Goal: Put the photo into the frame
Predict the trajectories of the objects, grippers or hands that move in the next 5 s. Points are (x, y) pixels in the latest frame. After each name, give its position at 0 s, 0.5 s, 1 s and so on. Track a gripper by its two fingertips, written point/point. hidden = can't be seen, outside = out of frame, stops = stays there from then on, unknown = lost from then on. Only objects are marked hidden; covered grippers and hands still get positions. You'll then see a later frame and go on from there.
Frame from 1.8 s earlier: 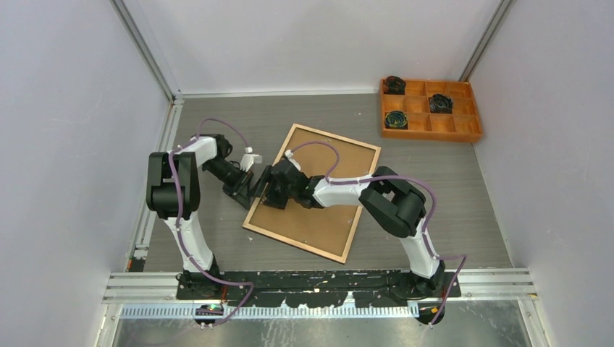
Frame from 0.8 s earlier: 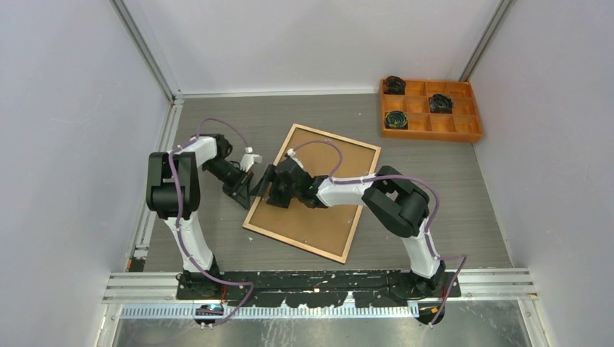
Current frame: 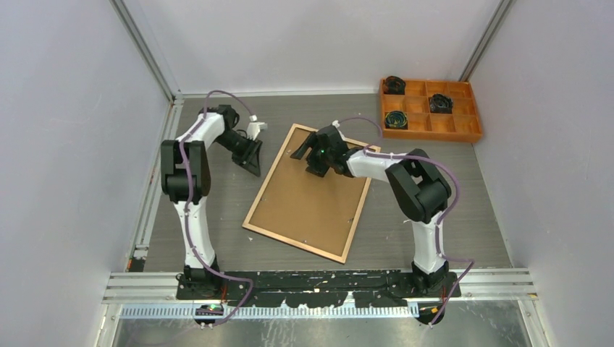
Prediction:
robot's right gripper: (292, 157)/(307, 169) (284, 145)/(294, 155) (281, 142)/(291, 151) (279, 141)/(288, 150) (278, 142)/(286, 150) (283, 137)/(295, 148) (321, 135)/(333, 146) (321, 135)/(331, 143) (321, 131)/(330, 140) (321, 130)/(329, 139) (321, 148)/(336, 155)

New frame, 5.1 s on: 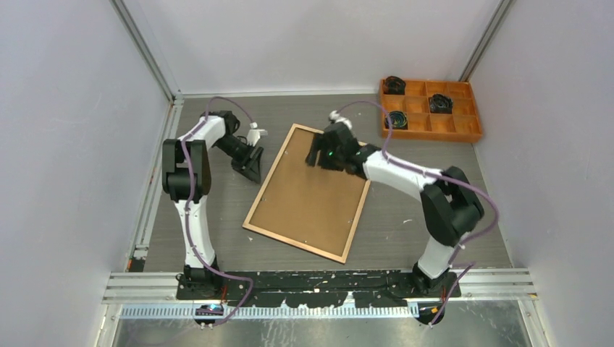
picture frame with photo: (316, 189) (316, 189) (316, 189) (319, 189) (334, 192) (332, 189) (330, 189) (327, 190) (314, 181) (298, 170) (297, 169)
robot's left gripper: (254, 179)/(260, 181) (237, 185)/(248, 194) (233, 197)/(243, 211) (233, 196)/(244, 215) (244, 203)/(245, 234) (255, 188)/(255, 211) (268, 192)/(263, 207) (267, 196)/(265, 200) (259, 192)/(258, 196) (245, 186)/(244, 191) (244, 187)/(243, 192)
robot's right gripper: (308, 161)/(325, 164) (291, 247)/(305, 235) (297, 250)/(307, 240) (301, 244)/(304, 241) (295, 235)/(295, 234) (291, 227)/(293, 226) (286, 227)/(288, 226) (284, 224)/(301, 209) (343, 236)/(359, 208) (342, 241)/(352, 210) (329, 236)/(334, 206)

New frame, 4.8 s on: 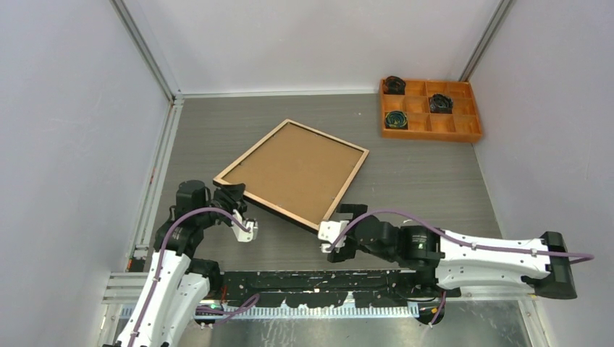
picture frame with photo: (297, 169) (296, 169) (295, 164) (292, 154) (301, 130) (310, 136) (310, 146) (304, 154) (298, 160) (297, 163) (297, 166)
robot's left gripper: (244, 187)/(243, 192) (244, 188)/(243, 193) (243, 174)/(242, 200) (201, 120)/(230, 148) (186, 110)/(224, 128) (204, 121)/(236, 136) (201, 135)/(231, 149) (194, 147)/(222, 158) (196, 154)/(223, 165) stops
robot's right gripper: (332, 238)/(338, 207) (317, 228)/(321, 203) (314, 211)/(315, 205) (294, 177)/(300, 170) (319, 116)/(327, 114) (355, 133)/(361, 135) (358, 160)/(361, 164) (352, 172)/(353, 177) (346, 187)/(350, 197) (340, 188)/(352, 208) (359, 210)/(383, 225)

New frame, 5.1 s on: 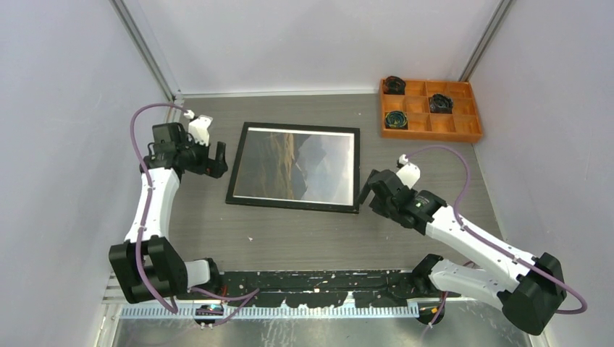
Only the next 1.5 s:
robot's left gripper: (202, 160)/(227, 167) (223, 180)/(244, 183) (220, 169)/(242, 173) (219, 163)/(243, 165)
robot's right gripper: (361, 196)/(387, 209) (408, 162)/(433, 176) (425, 163)/(449, 178) (412, 164)/(437, 174)

